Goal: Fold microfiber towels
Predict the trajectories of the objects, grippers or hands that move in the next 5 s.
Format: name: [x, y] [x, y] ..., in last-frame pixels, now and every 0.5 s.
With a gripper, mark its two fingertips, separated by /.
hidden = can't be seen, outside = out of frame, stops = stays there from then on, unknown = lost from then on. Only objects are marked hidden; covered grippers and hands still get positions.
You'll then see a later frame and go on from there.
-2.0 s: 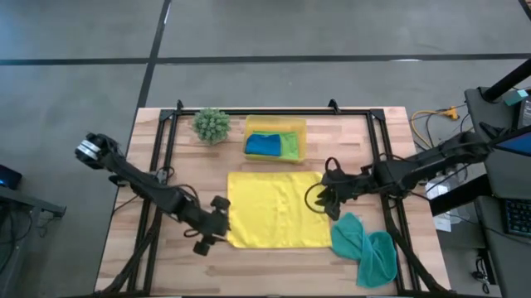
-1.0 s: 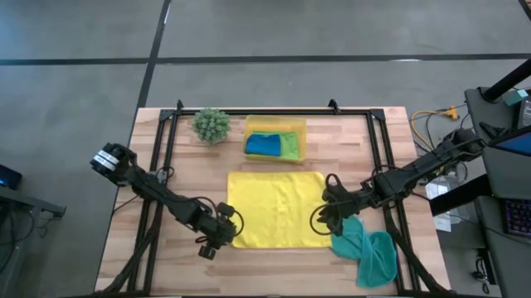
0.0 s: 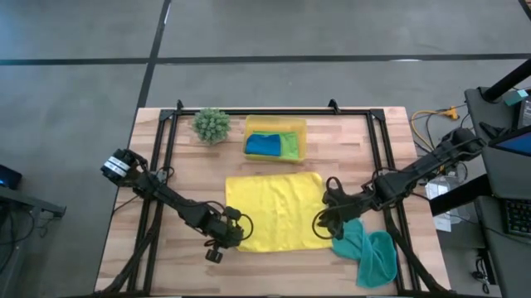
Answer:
robot's left gripper: [233, 244]/[232, 245] [232, 245]/[232, 245] [232, 245]/[232, 245] [231, 246]/[231, 246] [229, 243]/[229, 243] [231, 243]/[231, 243] [228, 242]/[228, 242] [230, 240]/[230, 240] [230, 240]/[230, 240] [230, 227]/[230, 227] [234, 217]/[234, 217]
robot's right gripper: [318, 225]/[319, 220] [323, 251]/[321, 244] [324, 250]/[321, 243] [324, 247]/[323, 242] [323, 246]/[323, 246] [324, 251]/[324, 251] [328, 245]/[328, 245] [325, 238]/[325, 238] [322, 237]/[322, 236] [319, 226]/[319, 226] [320, 215]/[320, 215]

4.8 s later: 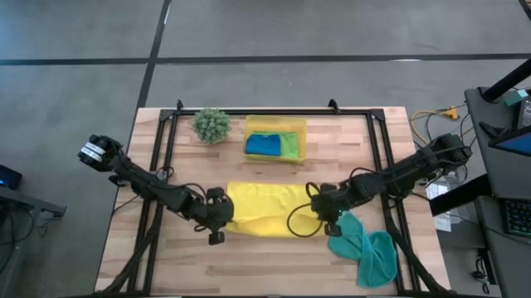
robot's left gripper: [232, 221]/[232, 221] [232, 213]/[232, 213] [233, 202]/[233, 202] [234, 191]/[234, 191] [232, 187]/[232, 187] [231, 182]/[232, 186] [224, 170]/[229, 176] [230, 159]/[232, 167] [235, 186]/[237, 193] [238, 198]/[238, 198] [239, 215]/[239, 215]
robot's right gripper: [318, 219]/[318, 219] [320, 212]/[320, 211] [318, 202]/[318, 202] [318, 196]/[318, 196] [317, 191]/[317, 191] [321, 189]/[321, 189] [319, 179]/[321, 173] [323, 151]/[327, 144] [309, 190]/[311, 185] [310, 204]/[310, 204] [312, 202]/[312, 202]

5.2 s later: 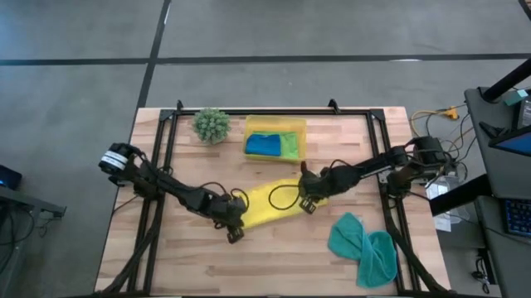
yellow microfiber towel: [277, 201] [278, 207] [277, 207] [277, 207] [278, 208] [272, 211] [270, 217] [269, 222] stops
robot's left gripper: [243, 224]/[243, 225] [261, 239]/[261, 239] [263, 206]/[263, 206] [275, 194]/[275, 194] [275, 199]/[275, 199] [268, 199]/[268, 199] [265, 211]/[265, 211] [280, 204]/[280, 204] [277, 201]/[277, 201] [269, 202]/[269, 202] [267, 196]/[267, 196]
robot's right gripper: [309, 193]/[309, 193] [305, 182]/[305, 182] [282, 202]/[282, 202] [261, 227]/[261, 227] [256, 238]/[256, 238] [269, 252]/[269, 252] [283, 262]/[283, 262] [265, 250]/[265, 250] [266, 252]/[266, 252] [278, 256]/[278, 256] [290, 255]/[290, 255]

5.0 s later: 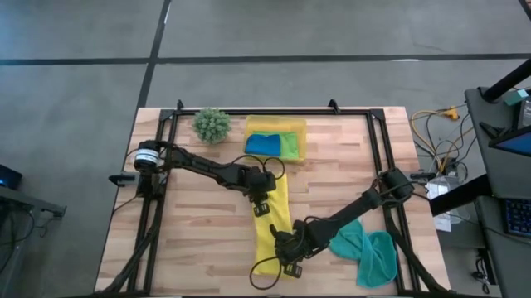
robot's left gripper: [267, 196]/[267, 196] [264, 200]/[264, 200] [240, 258]/[240, 258] [251, 271]/[249, 277] [261, 260]/[255, 275] [259, 259]/[253, 272] [257, 267]/[257, 267] [258, 266]/[258, 266] [259, 267]/[259, 267] stops
robot's right gripper: [290, 255]/[290, 255] [280, 236]/[280, 236] [302, 247]/[302, 247] [310, 267]/[309, 262] [311, 269]/[309, 262] [311, 268]/[310, 262] [308, 264]/[307, 258] [302, 277]/[296, 266] [296, 276]/[288, 265] [295, 272]/[292, 269] [293, 270]/[293, 270]

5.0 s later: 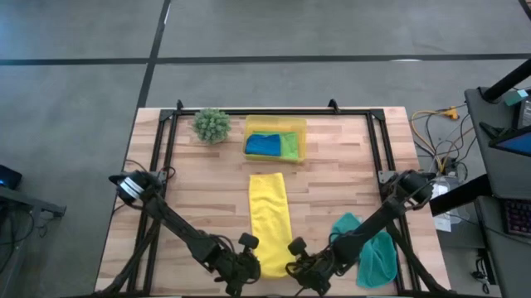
yellow microfiber towel: [270, 227] [270, 230] [270, 227] [267, 219] [264, 213] [264, 207] [264, 201] [264, 197] [264, 194] stops
robot's left gripper: [258, 270]/[258, 270] [258, 273]/[258, 273] [256, 266]/[256, 266] [251, 250]/[251, 250] [244, 230]/[244, 230] [246, 209]/[246, 209] [249, 197]/[249, 197] [255, 183]/[255, 183] [257, 171]/[257, 171] [261, 172]/[261, 172] [259, 162]/[261, 166]
robot's right gripper: [293, 270]/[293, 270] [299, 277]/[299, 277] [292, 264]/[292, 264] [287, 247]/[287, 247] [281, 229]/[281, 229] [282, 218]/[282, 218] [283, 204]/[283, 204] [284, 196]/[284, 196] [288, 189]/[288, 189] [289, 185]/[289, 185] [292, 182]/[294, 179]

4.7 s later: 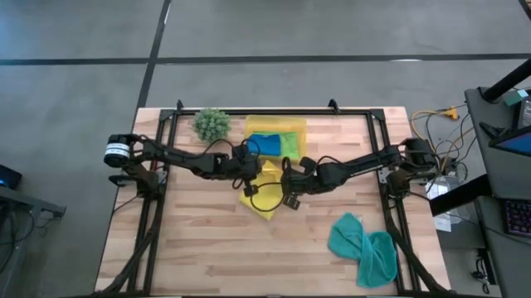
yellow microfiber towel: [265, 190] [265, 190] [266, 190] [272, 192] [278, 194] [277, 194] [277, 194] [276, 194] [277, 196] [276, 196] [273, 189]
robot's left gripper: [261, 170]/[261, 170] [258, 159]/[260, 165] [238, 180]/[241, 185] [244, 195]/[245, 199] [254, 213]/[256, 217] [258, 230]/[257, 233] [266, 213]/[264, 222] [265, 214]/[263, 225] [259, 215]/[259, 225] [259, 219]/[259, 219] [258, 201]/[258, 201]
robot's right gripper: [289, 183]/[290, 183] [291, 181]/[294, 176] [278, 192]/[281, 188] [280, 183]/[281, 181] [290, 181]/[291, 180] [287, 209]/[288, 206] [291, 226]/[290, 214] [292, 222]/[292, 211] [294, 220]/[294, 213] [293, 217]/[293, 217] [292, 209]/[292, 209]

